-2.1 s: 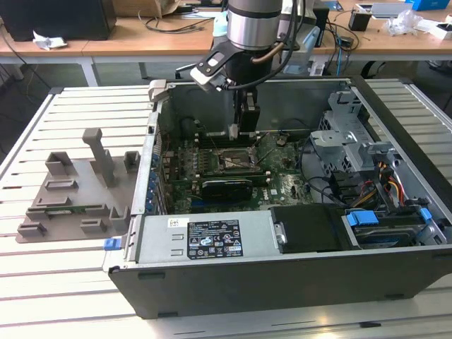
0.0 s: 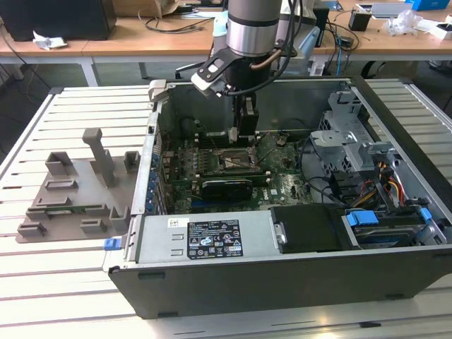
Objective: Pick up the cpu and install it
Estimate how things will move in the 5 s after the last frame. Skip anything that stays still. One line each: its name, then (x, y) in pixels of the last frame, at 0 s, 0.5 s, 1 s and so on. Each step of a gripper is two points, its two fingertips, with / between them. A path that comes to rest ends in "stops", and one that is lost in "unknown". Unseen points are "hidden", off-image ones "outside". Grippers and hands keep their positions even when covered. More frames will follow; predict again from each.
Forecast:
square silver CPU: (242, 135) (241, 135) (241, 136) (241, 137) (240, 139) (240, 139) (240, 141) (240, 142) (240, 142) (239, 143) (239, 146)
gripper: (242, 148)/(239, 133) (241, 147)/(239, 132) (241, 148)/(239, 134) (241, 150)/(239, 135) (241, 151)/(239, 137) (241, 152)/(239, 137) (241, 153)/(239, 139) (241, 154)/(239, 139) (241, 153)/(238, 139) (240, 156)/(238, 142) (240, 159)/(238, 145)

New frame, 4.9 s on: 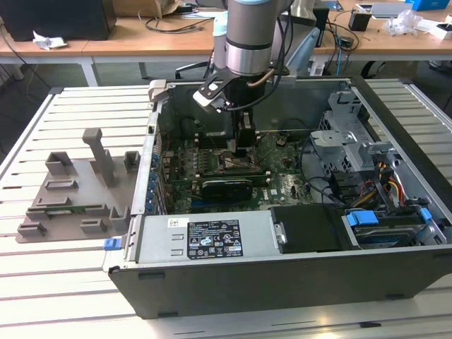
square silver CPU: (239, 145) (238, 149) (237, 153) (238, 155) stops
gripper: (240, 158)/(238, 144) (239, 163)/(237, 149) (238, 165)/(236, 152) (237, 167)/(236, 153) (237, 168)/(235, 155) (237, 169)/(235, 156) (238, 170)/(235, 154) (238, 170)/(235, 152) (238, 167)/(235, 150) (237, 164)/(235, 154) (236, 161)/(236, 158)

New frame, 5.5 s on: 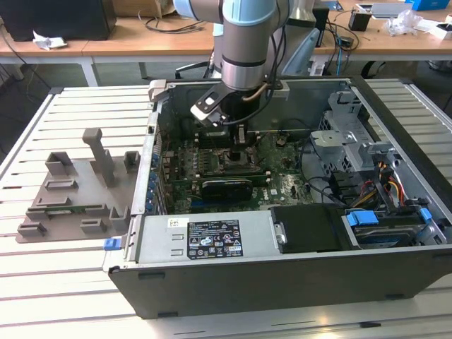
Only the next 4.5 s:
gripper: (236, 160)/(236, 160) (235, 162)/(235, 162) (241, 162)/(241, 162) (243, 156)/(243, 156) (243, 151)/(243, 151) (243, 145)/(243, 145) (244, 142)/(244, 142) (244, 136)/(244, 136) (244, 132)/(244, 132) (245, 130)/(245, 130)

